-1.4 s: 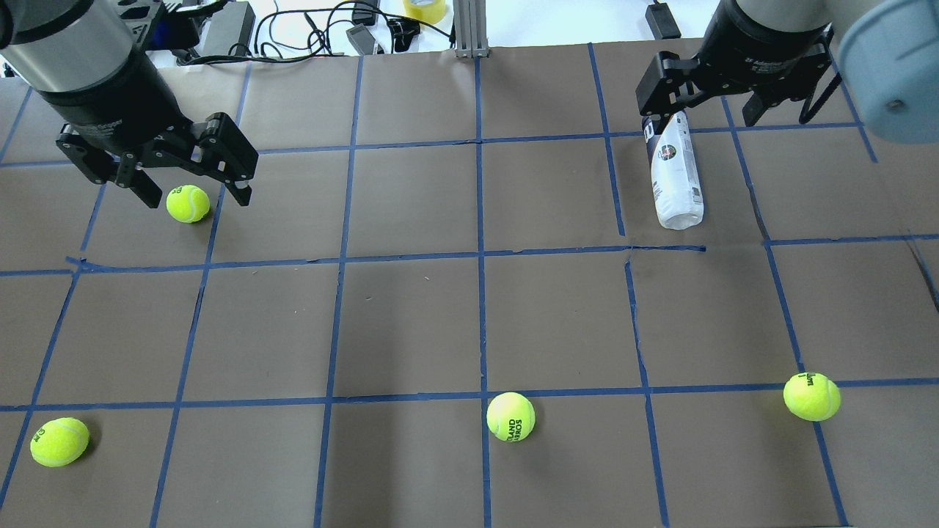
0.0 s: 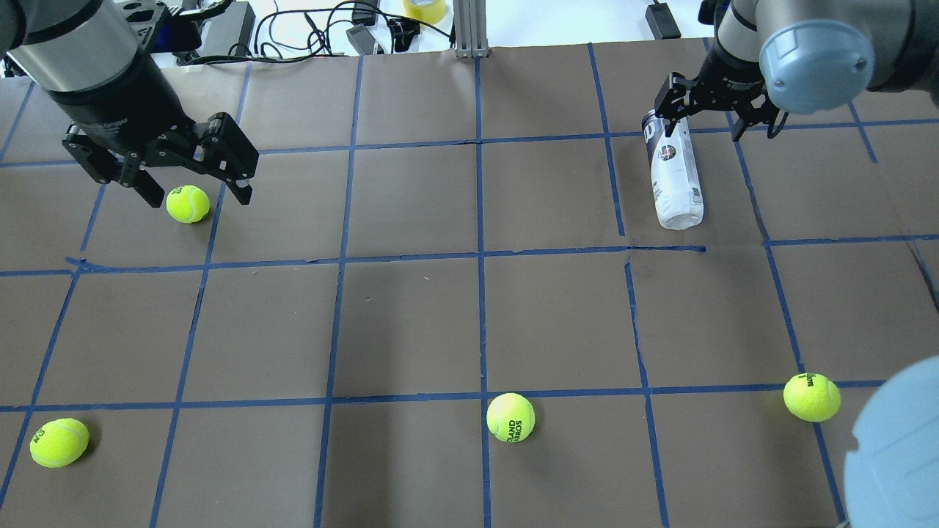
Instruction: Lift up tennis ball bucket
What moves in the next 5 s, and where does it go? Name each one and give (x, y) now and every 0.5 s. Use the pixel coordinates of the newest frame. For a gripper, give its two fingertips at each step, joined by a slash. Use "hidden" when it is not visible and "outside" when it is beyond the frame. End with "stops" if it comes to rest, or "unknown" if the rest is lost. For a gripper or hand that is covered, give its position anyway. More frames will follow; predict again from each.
white and navy tennis ball can: (673, 169) (673, 169) (673, 168) (670, 167) (670, 164) (649, 160) (611, 157) (569, 155) (468, 170) (433, 180) (424, 193)
robot's left gripper: (165, 202)/(246, 198) (167, 196)/(247, 193) (164, 187)/(244, 183) (158, 182)/(241, 179) (158, 189)/(242, 187) (165, 204)/(247, 201) (165, 197)/(246, 195) (166, 190)/(246, 187) (182, 188)/(259, 185) stops
robot's right gripper: (673, 130)/(735, 134) (657, 148)/(710, 153) (649, 167)/(699, 172) (647, 176)/(696, 180) (651, 176)/(691, 179) (651, 168)/(691, 168) (604, 171)/(641, 160) (539, 175)/(565, 150) (483, 188)/(495, 154) (449, 199)/(453, 164) (440, 212)/(441, 177)

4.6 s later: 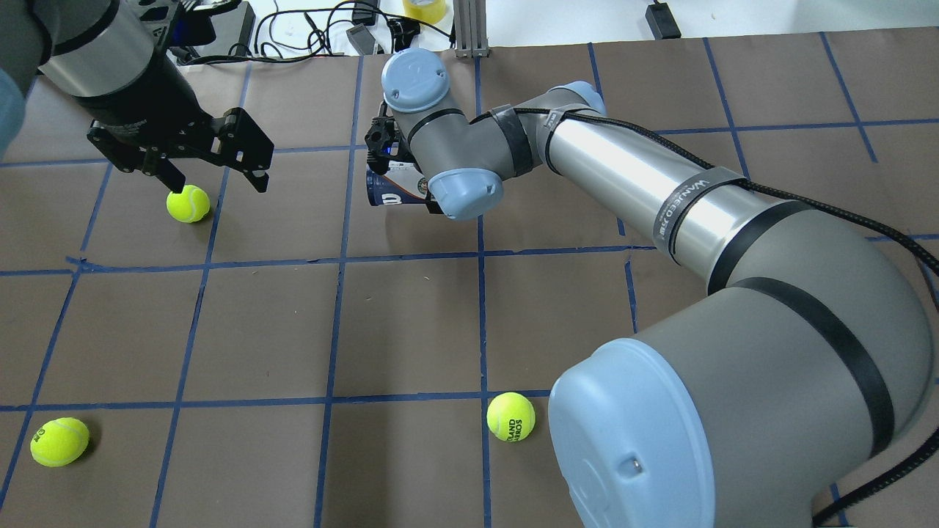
robot's left gripper: (186, 188)/(262, 186) (187, 189)/(263, 187) (188, 190)/(264, 188) (187, 190)/(263, 188) (202, 187)/(273, 186) (267, 182)/(325, 178) (302, 182)/(350, 172) (323, 181)/(364, 167) (341, 183)/(377, 169) (355, 187)/(388, 172) (371, 191)/(400, 170)
robot's right gripper: (446, 201)/(450, 166) (439, 213)/(441, 178) (438, 215)/(440, 170) (466, 172)/(475, 123) (532, 112)/(568, 63) (627, 112)/(694, 80) (647, 155)/(732, 149) (642, 158)/(726, 160) stops

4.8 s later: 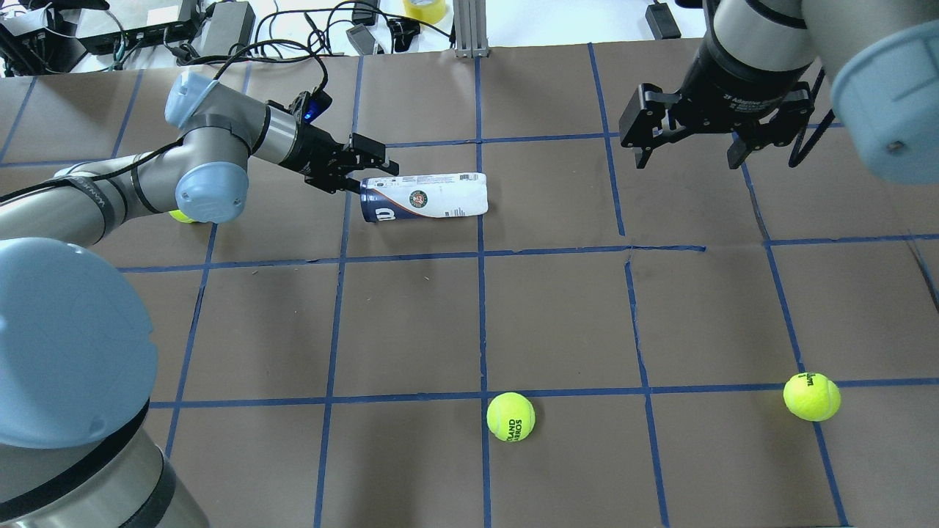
white and navy tennis ball can: (424, 197) (424, 197) (422, 193) (402, 174) (376, 148) (368, 141) (373, 149) (380, 156) stops
robot's left gripper: (366, 190)/(396, 171) (375, 195)/(403, 173) (388, 190)/(396, 182) (371, 154)/(377, 150) (364, 106)/(364, 106) (371, 111)/(371, 111) (384, 124)/(384, 124) (385, 132)/(394, 132) (362, 121)/(414, 120) (336, 97)/(399, 94) (262, 104)/(335, 100)

